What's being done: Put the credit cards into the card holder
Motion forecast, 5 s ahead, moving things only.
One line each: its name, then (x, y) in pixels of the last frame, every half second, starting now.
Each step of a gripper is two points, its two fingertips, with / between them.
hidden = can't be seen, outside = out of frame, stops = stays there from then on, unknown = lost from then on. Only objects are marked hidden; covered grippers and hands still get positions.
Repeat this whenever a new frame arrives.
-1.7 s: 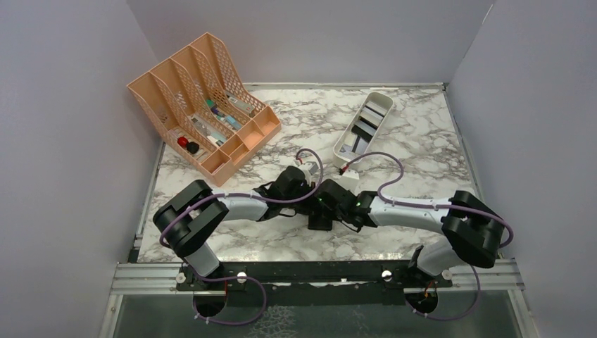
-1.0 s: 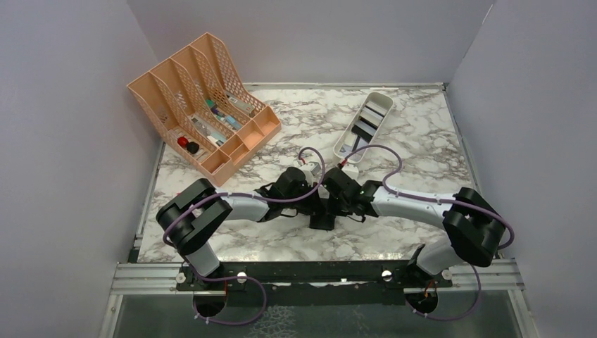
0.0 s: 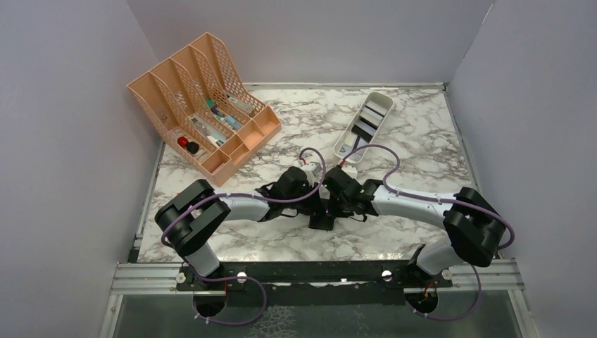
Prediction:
robot's right gripper: (330, 213)/(330, 213) (332, 207)/(332, 207) (332, 209)/(332, 209) (333, 215)/(333, 215) (336, 216)/(337, 216) (347, 221)/(348, 221) (337, 215)/(338, 215) (330, 214)/(331, 214) (344, 215)/(347, 216) (339, 217)/(341, 217) (333, 218)/(335, 218)

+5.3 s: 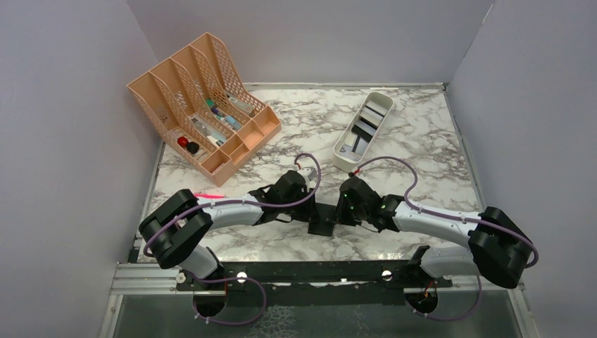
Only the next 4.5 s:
robot's left gripper: (316, 216)/(320, 217) (316, 216)/(320, 217) (316, 216)/(320, 217) (316, 216)/(320, 217) (316, 216)/(320, 217) (316, 215)/(319, 216) (307, 222)/(310, 223) (308, 195)/(315, 196) (285, 177)/(308, 183) (277, 182)/(300, 188)
robot's right gripper: (331, 219)/(333, 219) (330, 218)/(332, 219) (328, 217)/(330, 218) (328, 217)/(329, 218) (326, 216)/(327, 216) (327, 216)/(327, 216) (327, 216)/(327, 216) (325, 195)/(336, 196) (346, 183)/(369, 184) (353, 188)/(374, 189)

